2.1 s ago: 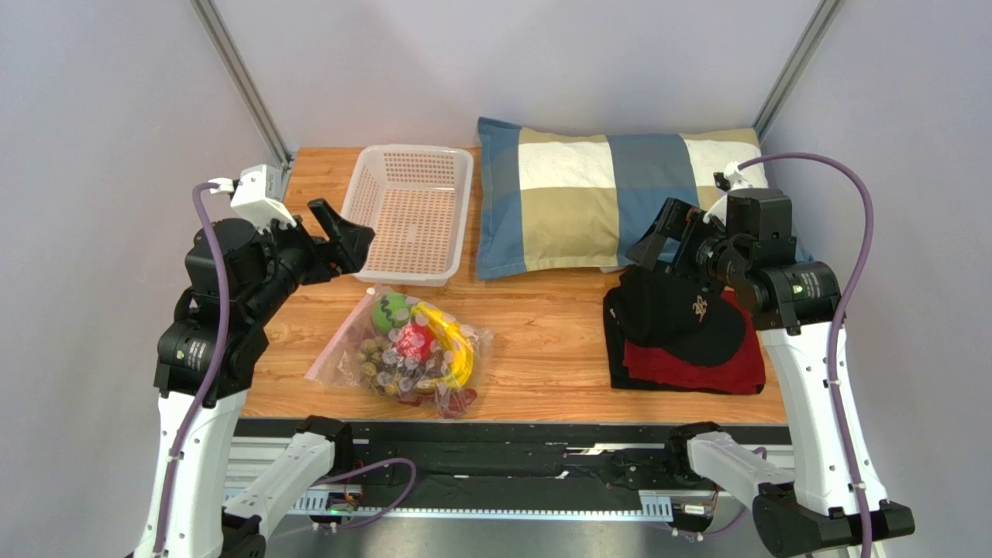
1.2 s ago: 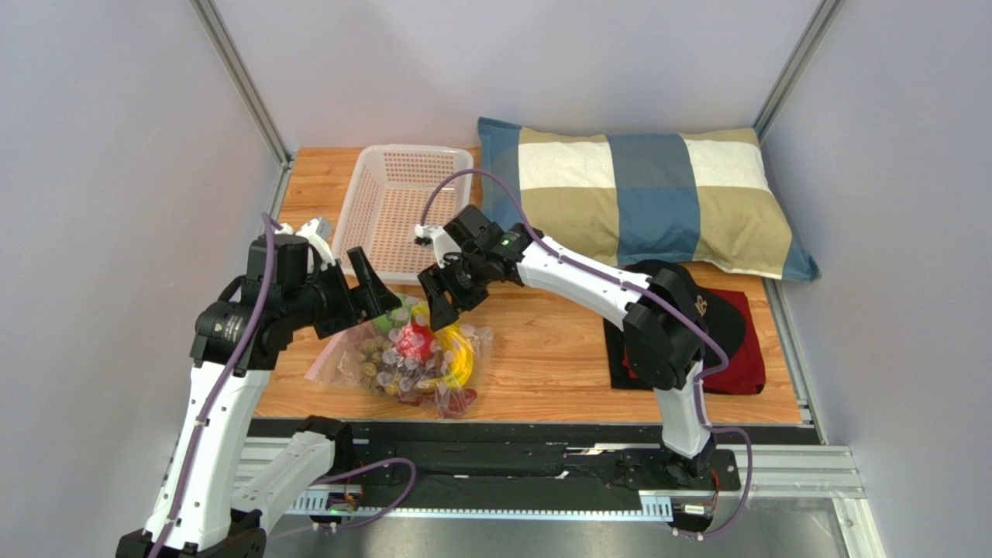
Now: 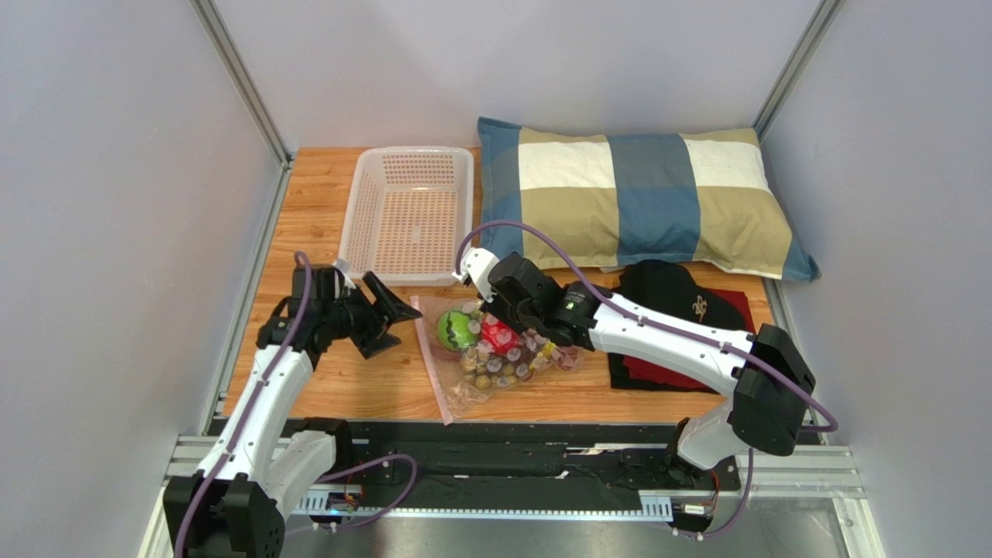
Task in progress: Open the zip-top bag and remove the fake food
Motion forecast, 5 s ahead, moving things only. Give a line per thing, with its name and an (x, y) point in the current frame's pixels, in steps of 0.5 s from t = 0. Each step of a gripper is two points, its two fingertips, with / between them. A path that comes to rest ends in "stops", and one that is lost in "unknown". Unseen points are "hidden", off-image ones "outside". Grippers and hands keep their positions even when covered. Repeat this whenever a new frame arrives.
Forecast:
clear zip-top bag: (490, 350) (490, 350) (490, 350) (481, 339) (480, 331) (485, 334) (484, 337) stops
red toy lobster: (508, 347) (508, 347) (508, 346) (487, 329) (477, 319) (482, 324) (481, 327) (476, 326) stops
bunch of tan longan fruit: (491, 369) (491, 369) (491, 369) (484, 362) (481, 358) (483, 361) (479, 364) (470, 365) stops
green toy watermelon: (457, 330) (454, 332) (455, 333) (459, 320) (473, 315) (485, 319) (484, 321) (480, 323) stops
robot's left gripper: (399, 338)/(419, 314) (411, 342)/(420, 327) (418, 332)/(424, 322) (417, 291)/(417, 291) (434, 284)/(434, 284) (448, 286)/(448, 286) (450, 289)/(450, 289) (437, 263)/(446, 273) (448, 266)/(452, 271) (448, 268)/(454, 275) (445, 274)/(451, 282)
robot's right gripper: (505, 307)/(505, 307) (504, 307)/(504, 307) (503, 308)/(503, 308) (479, 316)/(503, 290) (483, 300)/(500, 272) (472, 282)/(480, 250) (458, 265)/(458, 265) (456, 273)/(456, 273) stops

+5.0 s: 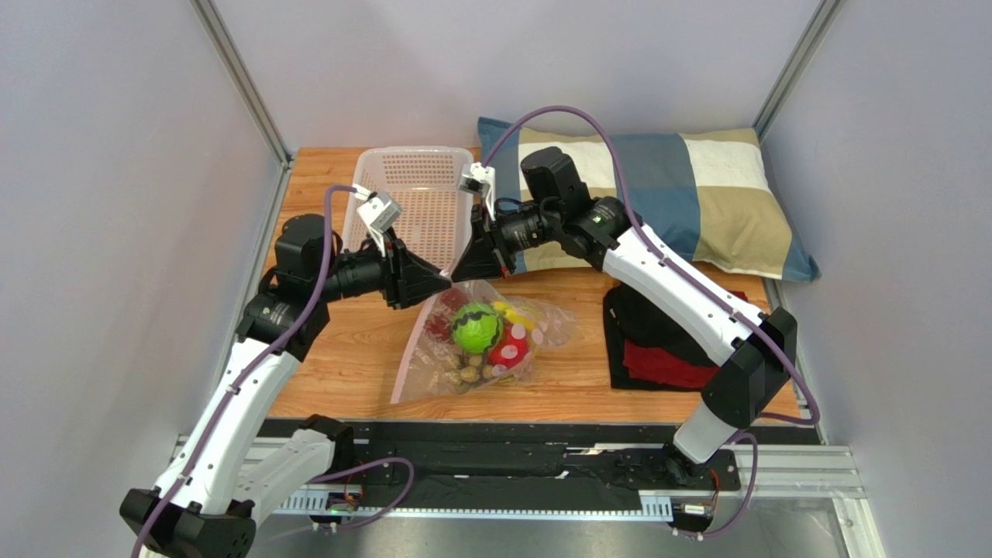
clear zip-top bag: (477, 339) (480, 331) (485, 315) (478, 317) (482, 338) (486, 353) (484, 353) (489, 351) (419, 339) (402, 357) (406, 359)
red toy lobster: (473, 327) (476, 324) (483, 318) (480, 320) (479, 340) (485, 347) (484, 347) (488, 347) (410, 332) (394, 360) (403, 361)
bunch of tan longan fruit: (468, 367) (472, 361) (480, 348) (471, 354) (464, 363) (479, 389) (476, 389) (480, 385) (418, 373) (413, 389) (425, 385)
green toy watermelon: (476, 327) (480, 318) (489, 301) (480, 308) (478, 329) (494, 346) (493, 347) (493, 347) (438, 330) (414, 342) (423, 344)
yellow toy bananas: (515, 322) (517, 319) (522, 313) (521, 328) (523, 345) (524, 344) (524, 346) (529, 348) (412, 351) (372, 358) (373, 362)
red toy apple: (508, 346) (511, 340) (515, 329) (504, 339) (502, 363) (519, 366) (518, 367) (520, 369) hidden (387, 377) (396, 378)
robot's left gripper: (445, 274)/(451, 282) (448, 273)/(448, 274) (422, 344)/(422, 344) (394, 372)/(406, 376) (393, 292)/(406, 295) (416, 288)/(431, 299) (422, 306)/(435, 321) (445, 323)/(449, 327) (394, 307)/(394, 307) (421, 311)/(421, 311) (423, 299)/(423, 299)
robot's right gripper: (452, 277)/(452, 277) (452, 272)/(452, 272) (479, 230)/(479, 230) (467, 242)/(467, 242) (475, 279)/(475, 279) (482, 289)/(482, 289) (481, 292)/(481, 292) (479, 291)/(479, 291) (439, 257)/(464, 238) (460, 296)/(477, 292) (435, 325)/(454, 321)

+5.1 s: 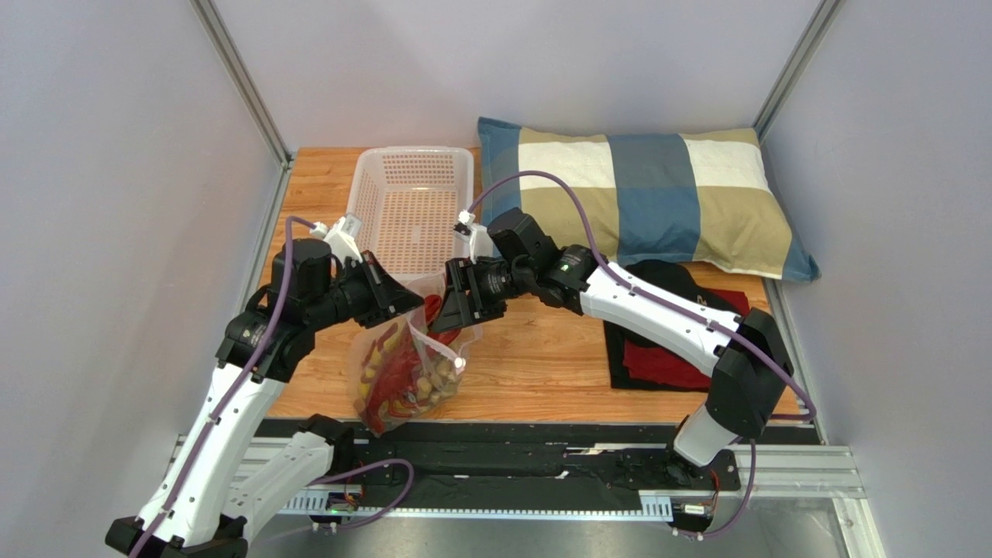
clear zip-top bag: (408, 358) (409, 358) (412, 353) (420, 352) (416, 353) (438, 344) (437, 343) (427, 345) (404, 344) (380, 341) (386, 340)
red toy lobster: (406, 360) (408, 360) (406, 355) (414, 344) (404, 284) (392, 245) (398, 213) (410, 181) (421, 202) (426, 197) (422, 217)
bunch of tan longan fruit: (428, 383) (431, 381) (431, 377) (437, 372) (433, 357) (442, 337) (443, 344) (440, 360) (417, 364) (394, 362) (402, 365)
green toy watermelon: (426, 344) (429, 344) (432, 336) (426, 324) (410, 341) (413, 341) (414, 336) (412, 332) (390, 331) (362, 332) (370, 332)
yellow toy bananas: (375, 363) (378, 363) (384, 360) (395, 361) (401, 372) (438, 373) (448, 373) (445, 373) (412, 378) (369, 378) (372, 377)
red toy apple: (398, 378) (401, 378) (400, 380) (407, 377) (416, 371) (448, 361) (453, 363) (448, 369) (419, 373) (389, 372) (392, 374)
robot's left gripper: (423, 299)/(423, 299) (422, 300)/(422, 300) (416, 302)/(416, 302) (394, 295)/(394, 295) (383, 305)/(383, 305) (378, 313)/(378, 313) (395, 313)/(395, 313) (377, 315)/(377, 315) (360, 313)/(360, 313) stops
robot's right gripper: (434, 329)/(453, 325) (442, 340)/(464, 333) (429, 324)/(429, 324) (440, 333)/(441, 332) (434, 271)/(435, 271) (439, 202)/(440, 202) (406, 196)/(406, 196) (454, 117)/(455, 117) (424, 165)/(424, 165) (444, 205)/(458, 206) (434, 210)/(465, 209)

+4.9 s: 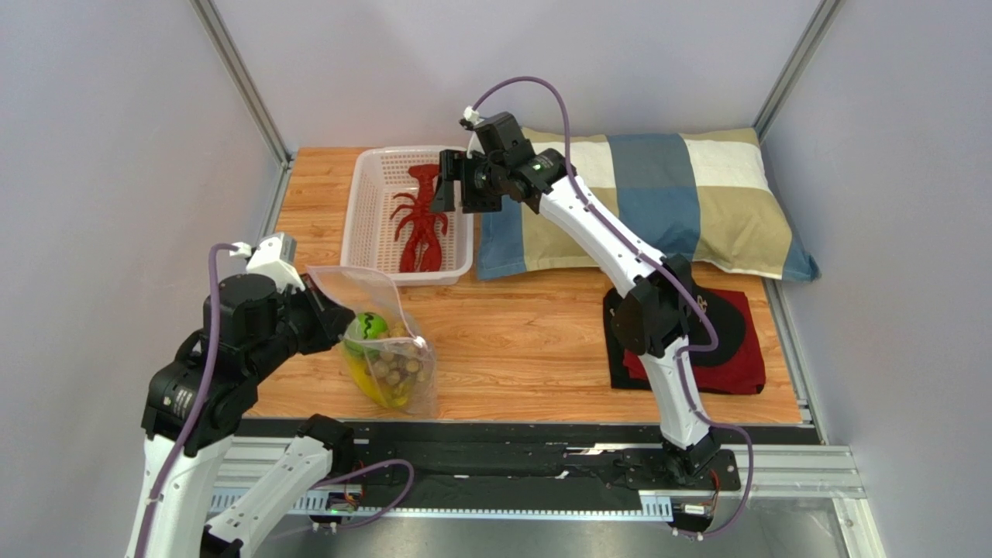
clear zip-top bag: (381, 341) (408, 333) (420, 333) (419, 345) (410, 354) (409, 358) (420, 355) (423, 350) (423, 351) (420, 355) (420, 360)
bunch of tan longan fruit: (398, 367) (419, 353) (432, 349) (436, 353) (430, 359) (429, 354) (439, 295) (446, 238) (415, 206) (387, 192) (411, 233)
green toy watermelon: (366, 333) (391, 322) (405, 320) (412, 325) (407, 330) (407, 335) (429, 341) stops
yellow toy bananas: (370, 380) (382, 365) (390, 362) (387, 364) (377, 369) (376, 377) (394, 386) (401, 385) stops
red toy apple: (391, 375) (404, 367) (412, 363) (410, 364) (401, 366) (399, 369) (416, 375) (425, 372) stops
robot's left gripper: (354, 311)/(354, 311) (405, 277)/(405, 277) (419, 275)/(419, 275) (425, 286)/(425, 286) (434, 299)/(434, 299) (430, 302)/(430, 302) (425, 303)/(425, 303) (415, 310)/(415, 310) (418, 319)/(418, 319) (411, 327)/(411, 327) (406, 334)/(406, 334)
robot's right gripper: (433, 209)/(463, 209) (440, 237)/(446, 233) (434, 308)/(444, 303) (435, 336)/(462, 325) (434, 348)/(458, 342) (444, 332)/(446, 331) (437, 268)/(440, 267) (482, 209)/(486, 208) (429, 164)/(433, 164) (402, 175)/(405, 174) (412, 219)/(448, 224)

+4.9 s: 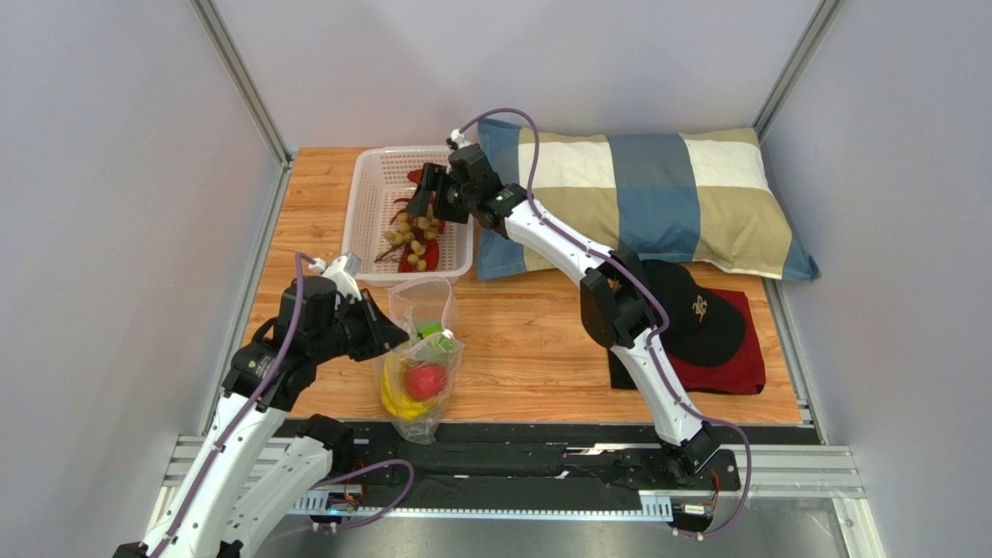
clear zip-top bag: (420, 360) (421, 358) (425, 353) (429, 359) (423, 363) (434, 358) (446, 354) (432, 362) (420, 364) (427, 362) (444, 338)
green toy watermelon: (432, 343) (432, 342) (432, 339) (436, 339) (428, 345) (443, 341) (458, 337) (446, 350) (427, 350) (442, 349) (445, 328)
yellow toy bananas: (400, 392) (400, 390) (401, 386) (403, 386) (399, 389) (409, 382) (420, 374) (405, 385) (398, 391) (403, 389) (427, 371)
red toy apple: (425, 380) (425, 378) (426, 375) (429, 377) (425, 380) (435, 377) (446, 374) (432, 381) (420, 380) (425, 381) (449, 361)
robot's left gripper: (408, 335)/(408, 335) (413, 327)/(413, 327) (429, 295)/(429, 295) (450, 288)/(450, 288) (435, 298)/(435, 298) (433, 312)/(433, 312) (470, 278)/(470, 278) (446, 311)/(446, 311) (430, 321)/(430, 321) (419, 327)/(419, 327) (427, 306)/(427, 306)
robot's right gripper: (409, 209)/(434, 214) (444, 233)/(471, 226) (433, 284)/(437, 282) (455, 324)/(461, 321) (428, 331)/(454, 322) (431, 337)/(461, 327) (450, 325)/(481, 313) (433, 347)/(464, 335) (410, 346)/(441, 336) (427, 348)/(458, 334) (432, 330)/(464, 321)

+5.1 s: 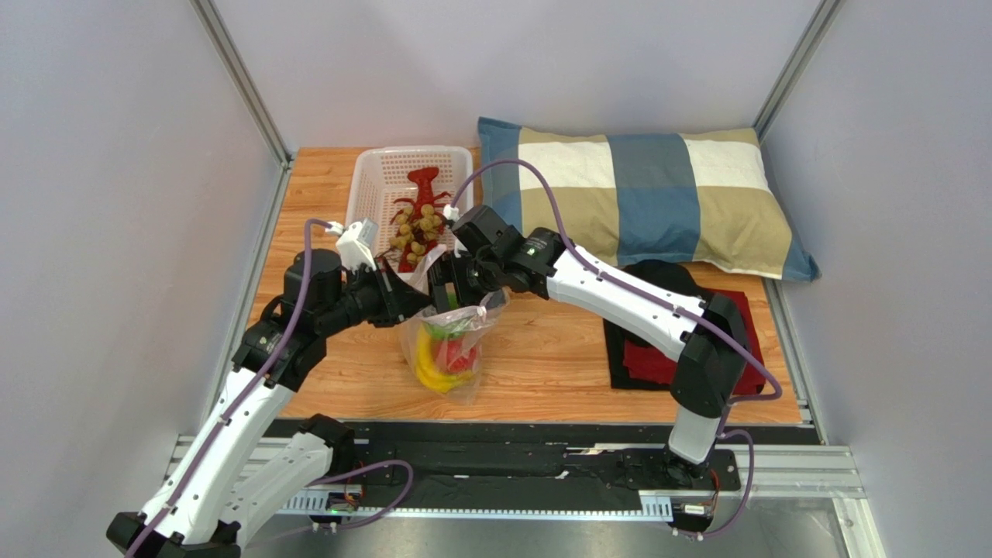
clear zip-top bag: (449, 330) (451, 326) (450, 336) (443, 336) (441, 336) (435, 334) (430, 334) (428, 334) (438, 330) stops
bunch of tan longan fruit: (415, 231) (415, 231) (415, 231) (415, 231) (415, 231) (414, 232) (411, 233) (412, 230) (418, 223) (404, 216) (400, 217)
green toy watermelon: (445, 321) (443, 325) (454, 335) (425, 285) (427, 288) (432, 268) (438, 219) (444, 245) (451, 254) (451, 254) hidden
red toy apple: (456, 355) (457, 350) (456, 364) (445, 351) (441, 352) stops
robot's left gripper: (432, 300)/(432, 300) (423, 301)/(423, 301) (419, 301)/(419, 301) (430, 324)/(430, 324) (445, 319)/(445, 319) (419, 332)/(419, 332) (417, 337)/(417, 337) (417, 331)/(417, 331) (439, 311)/(439, 311) (441, 301)/(441, 301) (435, 300)/(435, 300)
robot's right gripper: (430, 316)/(465, 310) (424, 324)/(461, 320) (436, 340)/(471, 325) (405, 280)/(444, 278) (404, 277)/(444, 282) (433, 293)/(473, 286) (418, 211)/(453, 208) (430, 243)/(468, 238) (473, 223)/(498, 216) (442, 282)/(442, 282) (425, 318)/(425, 318)

